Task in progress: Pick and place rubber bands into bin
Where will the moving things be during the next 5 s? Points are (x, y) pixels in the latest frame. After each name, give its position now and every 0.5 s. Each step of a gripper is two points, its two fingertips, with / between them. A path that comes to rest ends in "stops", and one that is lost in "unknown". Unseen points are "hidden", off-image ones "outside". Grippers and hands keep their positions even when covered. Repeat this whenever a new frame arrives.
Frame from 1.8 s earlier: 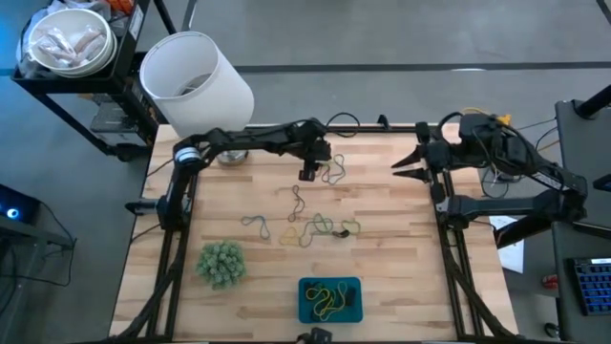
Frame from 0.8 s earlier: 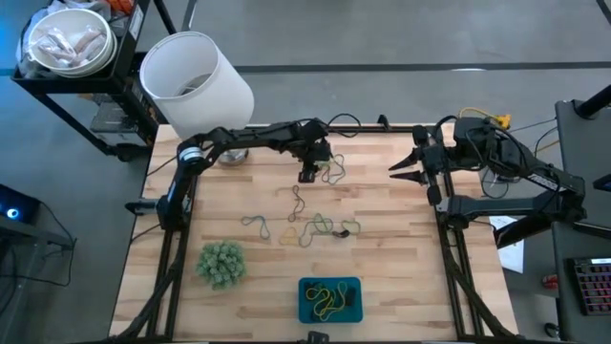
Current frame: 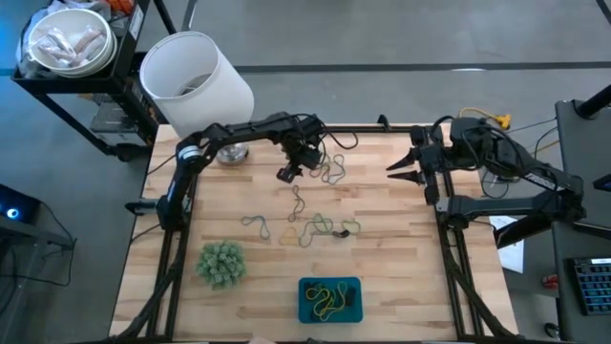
robot's left gripper: (307, 168)/(302, 175) (290, 173)/(287, 181) (283, 167)/(279, 176) (264, 158)/(262, 169) stops
robot's right gripper: (387, 176)/(386, 172) (358, 176)/(357, 172) (337, 161)/(336, 157) (330, 161)/(329, 158) (324, 161)/(324, 159) (332, 169)/(331, 166) (333, 163)/(332, 160) (352, 159)/(352, 156) (346, 158)/(345, 156) (321, 159)/(322, 156) (320, 161)/(322, 159)

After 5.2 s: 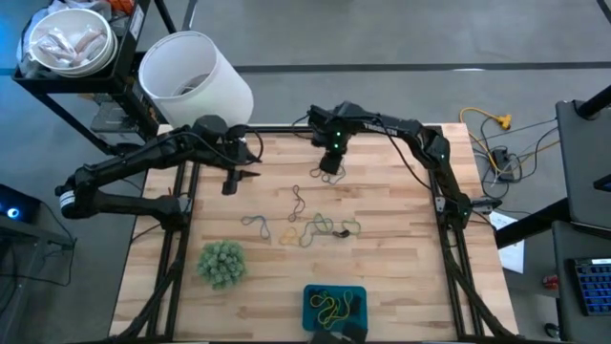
teal bin: (335, 309) (335, 309) (337, 311) (339, 316) (338, 313) (338, 313) (338, 312) (336, 307) (334, 298) stops
robot's right gripper: (332, 164)/(333, 162) (343, 174)/(343, 172) (338, 180)/(338, 178) (336, 184)/(335, 176) (325, 163)/(324, 154) (335, 195)/(332, 187) (348, 208)/(346, 201) (344, 190)/(343, 183) (336, 181)/(334, 174) (331, 175)/(330, 168) (332, 172)/(330, 166)

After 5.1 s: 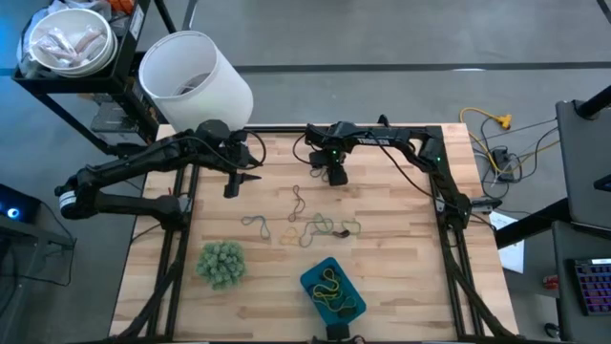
green rubber band: (327, 169) (327, 169) (327, 170) (329, 196) (331, 222) (332, 248) (331, 263) (330, 273) (329, 278) stops
robot's left gripper: (261, 165)/(260, 176) (262, 165)/(260, 176) (261, 165)/(260, 176) (262, 165)/(261, 175) (262, 165)/(261, 175) (262, 165)/(261, 175) (263, 163)/(263, 173) (265, 161)/(265, 171) (266, 160)/(266, 171) (268, 171)/(267, 182) (282, 194)/(280, 205)
robot's right gripper: (332, 172)/(331, 166) (333, 169)/(333, 169) (332, 161)/(332, 161) (334, 160)/(334, 160) (337, 216)/(337, 216) (337, 256)/(337, 256) (339, 273)/(339, 273) (334, 276)/(334, 276) (334, 281)/(329, 274) (333, 247)/(330, 239) (339, 212)/(337, 204)

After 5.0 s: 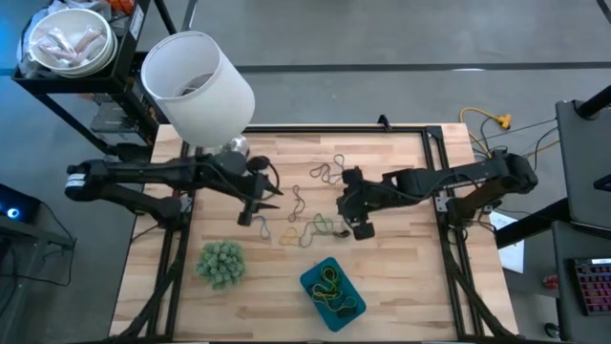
brown rubber band: (297, 204) (297, 204) (297, 204) (297, 204) (297, 204) (297, 204) (297, 204) (297, 204) (298, 204) (301, 205) (313, 223)
robot's left gripper: (282, 194)/(280, 205) (298, 200)/(296, 210) (298, 191)/(296, 200) (296, 187)/(294, 196) (296, 188)/(294, 197) (298, 191)/(295, 199) (294, 197)/(292, 205) (296, 199)/(296, 200) (295, 192)/(295, 192) (300, 194)/(300, 194) (311, 218)/(311, 218)
robot's right gripper: (339, 212)/(337, 204) (344, 188)/(345, 182) (345, 182)/(345, 177) (346, 183)/(346, 178) (345, 183)/(346, 178) (346, 183)/(346, 178) (346, 183)/(346, 179) (346, 183)/(346, 179) (350, 179)/(351, 175) (358, 170)/(359, 166) (370, 158)/(371, 155)

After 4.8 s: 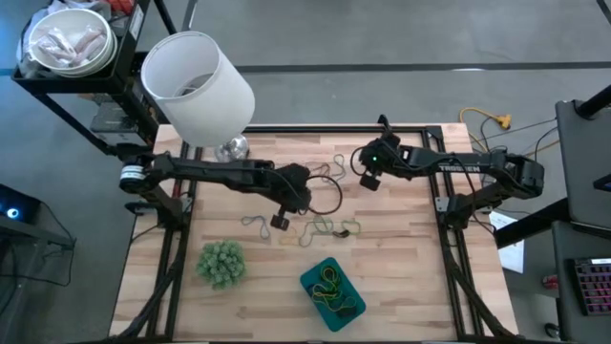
brown rubber band: (309, 213) (319, 238) (324, 258) (327, 275) stops
black bundled band: (341, 233) (341, 233) (341, 233) (341, 233) (341, 233) (341, 233) (341, 233) (340, 233) (340, 232) (339, 231) (341, 249)
robot's left gripper: (306, 206)/(306, 206) (319, 235)/(319, 235) (321, 253)/(321, 253) (326, 270)/(326, 270) (325, 271)/(324, 272) (324, 252)/(318, 260) (313, 223)/(309, 231) (307, 210)/(304, 218) (297, 204)/(294, 213) (293, 199)/(290, 209) (292, 201)/(289, 210)
robot's right gripper: (367, 160)/(368, 157) (372, 159)/(374, 155) (372, 156)/(374, 152) (372, 156)/(374, 153) (372, 156)/(374, 153) (357, 186)/(357, 182) (354, 216)/(353, 213) (344, 235)/(343, 231) (340, 239)/(339, 236) (339, 233)/(339, 233) (342, 252)/(342, 252)

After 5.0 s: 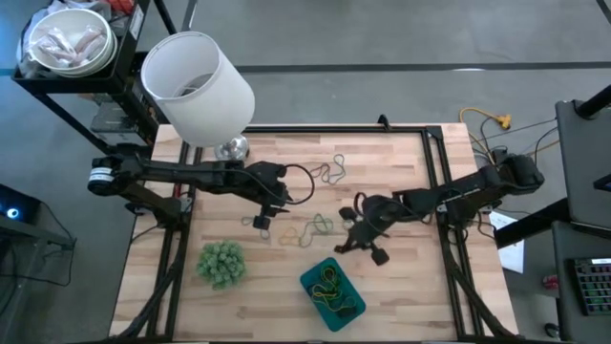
black bundled band: (341, 249) (339, 275) (332, 282) (327, 287) stops
robot's left gripper: (292, 201)/(289, 210) (294, 200)/(292, 209) (295, 199)/(293, 208) (295, 200)/(293, 209) (270, 208)/(268, 217) (263, 218)/(261, 226) (264, 214)/(262, 222) (266, 213)/(263, 221) (262, 218)/(261, 220) (264, 214)/(264, 214) (288, 218)/(288, 218)
robot's right gripper: (342, 252)/(342, 252) (338, 280)/(338, 280) (333, 285)/(332, 284) (336, 289)/(331, 282) (343, 278)/(338, 272) (350, 267)/(345, 261) (351, 266)/(347, 261) (351, 266)/(347, 261) (351, 266)/(347, 261) (350, 264)/(347, 260) (346, 237)/(344, 232)

